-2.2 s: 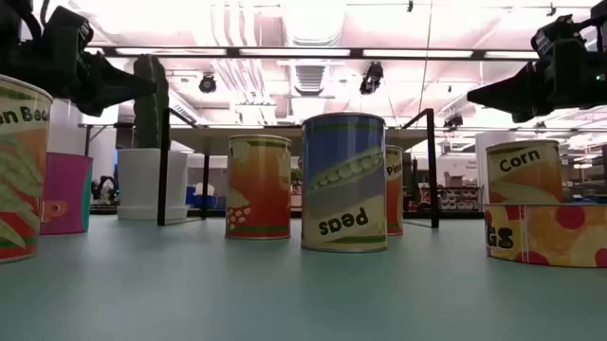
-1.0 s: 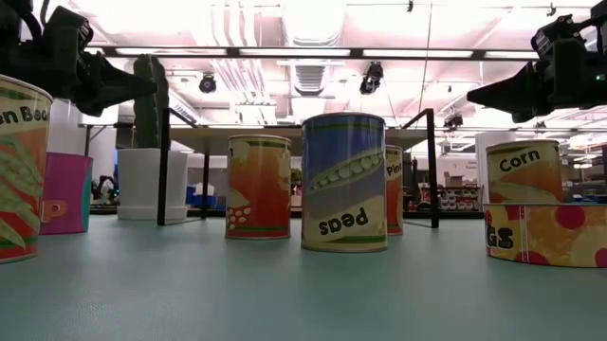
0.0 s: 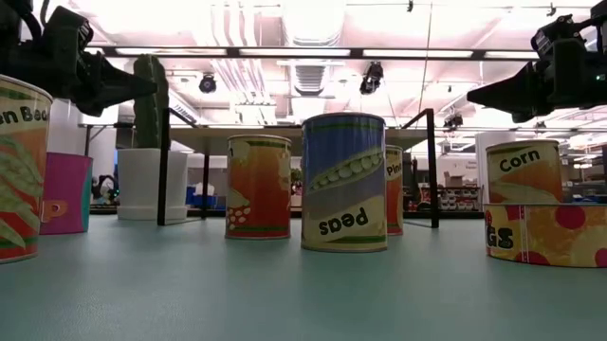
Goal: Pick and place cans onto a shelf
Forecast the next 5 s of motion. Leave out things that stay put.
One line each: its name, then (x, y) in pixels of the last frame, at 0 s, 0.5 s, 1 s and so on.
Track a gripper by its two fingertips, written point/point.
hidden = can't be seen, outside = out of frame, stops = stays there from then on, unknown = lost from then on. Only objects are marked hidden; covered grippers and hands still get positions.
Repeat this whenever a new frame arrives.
robot's left gripper: (156, 89)/(156, 89) (156, 89)/(156, 89) (156, 89)/(156, 89) (156, 89)/(156, 89) (153, 50)/(153, 50) (141, 9)/(141, 9) outside outside outside outside outside
robot's right gripper: (465, 113)/(465, 113) (465, 113)/(464, 113) (464, 113)/(464, 113) (464, 113)/(464, 113) (462, 91)/(462, 91) (468, 39)/(468, 39) (478, 29)/(478, 29) outside outside outside outside

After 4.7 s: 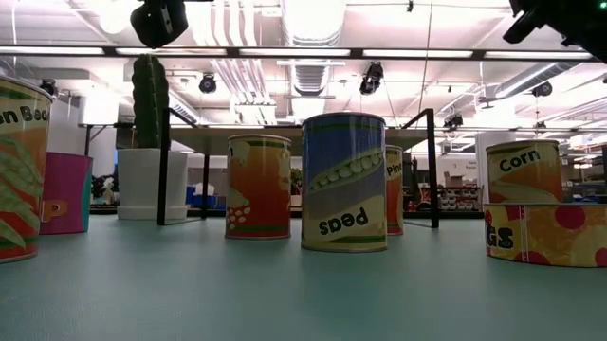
robot's left gripper: outside (204, 10)/(204, 10) outside outside outside (61, 33)/outside (40, 77)/outside (18, 112)/outside (31, 111)/outside (29, 126)/outside (19, 138)/outside

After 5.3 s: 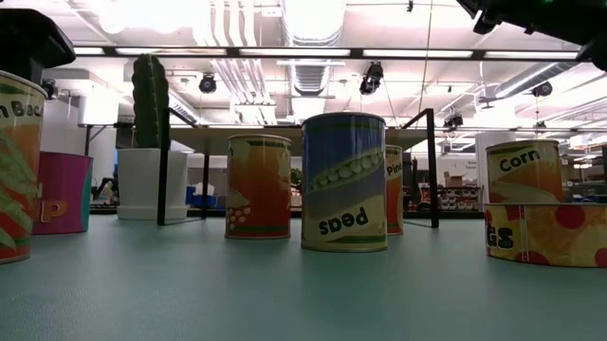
green beans can: (4, 167) (74, 96) (167, 13) (240, 24) (252, 66) (247, 87) (243, 99) (244, 107) stops
robot's left gripper: (15, 135)/outside (75, 65)/(7, 31) outside (254, 7)/outside (258, 63)/(254, 49) (256, 77)/(248, 65) (253, 89)/(245, 78) (253, 97)/(245, 89) (255, 96)/(245, 88) (268, 51)/(261, 38) (296, 36)/(279, 24)

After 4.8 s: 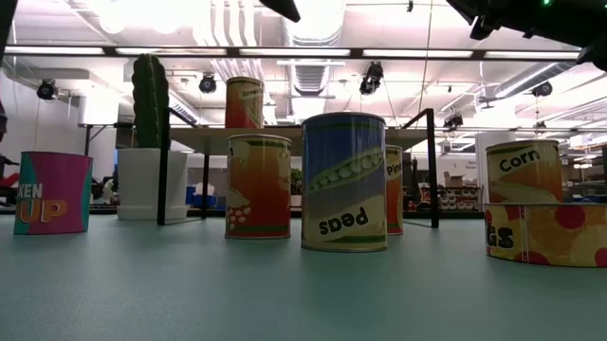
green beans can: (244, 108) (244, 108) (242, 109) (236, 111) (233, 113) (231, 114) stops
robot's left gripper: (296, 21)/(281, 6) (285, 71)/(275, 70) (261, 101)/(261, 101) (238, 114)/(238, 114) (257, 109)/(257, 109) (247, 112)/(247, 112) (242, 116)/(242, 116) (225, 82)/(225, 82) (223, 111)/(223, 111) stops

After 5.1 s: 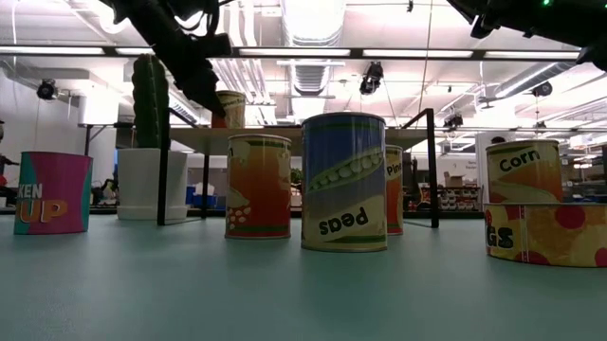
robot's left gripper: (224, 113)/(224, 113) (233, 93)/(233, 93) (219, 19)/(219, 19) outside outside outside outside (159, 1)/(159, 1) stops
robot's right gripper: outside outside outside outside (381, 31)/(381, 31) (426, 43)/(426, 43) (487, 77)/(487, 78) (487, 85)/(498, 92) (494, 116)/(518, 120) (506, 142)/(528, 146) (513, 161)/(535, 162)

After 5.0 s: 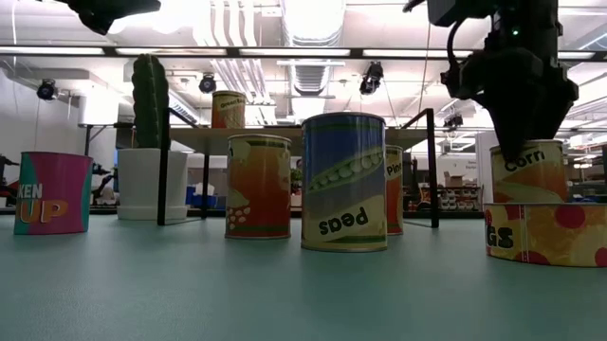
corn can: (529, 189) (534, 179) (487, 108) (412, 62) (344, 57) (318, 84) (311, 99) stops
robot's right gripper: (513, 161)/(535, 162) (525, 162)/(543, 164) (486, 74)/(507, 94) (391, 11)/(411, 40) (342, 36)/(357, 54) (312, 72)/(326, 83) (309, 82)/(324, 91) (304, 77)/(321, 87) (306, 33)/(321, 50) (292, 42)/(293, 49) (301, 86)/(301, 86)

